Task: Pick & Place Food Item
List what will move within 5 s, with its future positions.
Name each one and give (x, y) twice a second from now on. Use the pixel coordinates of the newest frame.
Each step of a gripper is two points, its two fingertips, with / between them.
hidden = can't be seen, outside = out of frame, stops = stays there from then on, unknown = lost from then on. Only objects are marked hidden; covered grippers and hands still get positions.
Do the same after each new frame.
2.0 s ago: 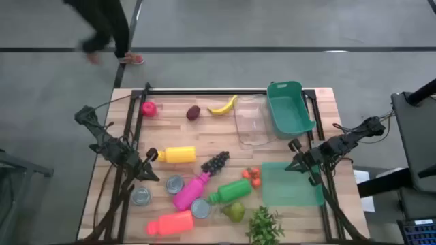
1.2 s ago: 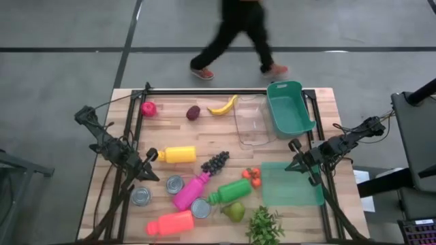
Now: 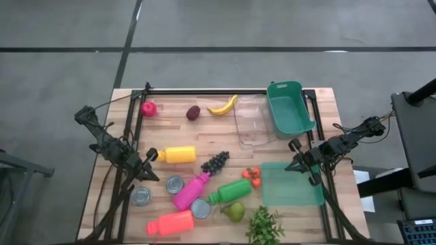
robot's right gripper: (285, 170)/(285, 170) (284, 169)/(284, 169) (284, 167)/(284, 167) (274, 176)/(274, 176) (256, 185)/(256, 185) (255, 192)/(255, 192) (236, 178)/(236, 178) (233, 181)/(233, 181) (225, 188)/(225, 187) (216, 202)/(214, 191) (213, 204)/(210, 188)

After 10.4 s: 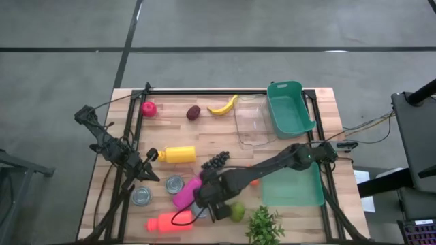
green bottle: hidden hidden (211, 184) (218, 182) (225, 180) (221, 181) (224, 180) (226, 180) stops
robot's right gripper: (209, 203)/(206, 192) (194, 199)/(191, 187) (203, 192)/(201, 179) (216, 186)/(215, 173) (219, 186)/(218, 174) (216, 186)/(215, 174) (220, 184)/(219, 172) (222, 183)/(221, 172) (223, 183)/(222, 172) stops

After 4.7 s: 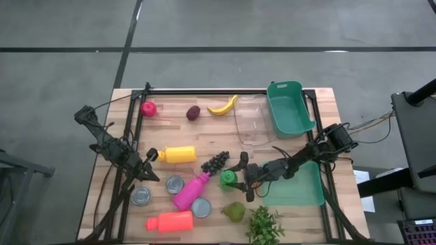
robot's right gripper: (225, 183)/(224, 172) (226, 186)/(224, 172) (226, 186)/(224, 172) (225, 185)/(224, 172) (227, 187)/(225, 169) (231, 187)/(229, 167) (229, 185)/(229, 165) (224, 191)/(225, 171) stops

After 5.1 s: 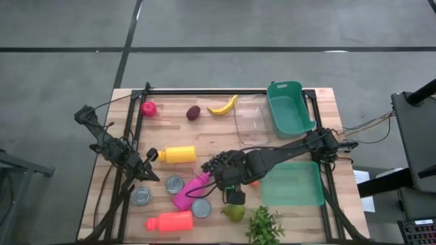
green bottle: (229, 182) (229, 182) (229, 182) (229, 182) hidden hidden hidden hidden (248, 140) (270, 102) (284, 89)
robot's right gripper: (228, 190)/(228, 171) (229, 188)/(230, 170) (226, 188)/(227, 169) (226, 187)/(227, 169) (226, 184)/(226, 172) (226, 183)/(227, 172) (226, 183)/(227, 172) (228, 176)/(229, 165) (249, 139)/(254, 129) (274, 95)/(283, 89) (289, 81)/(299, 78)

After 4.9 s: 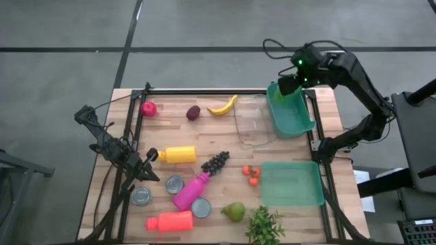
green bottle: (283, 90) (289, 88) (292, 90) (290, 93) stops

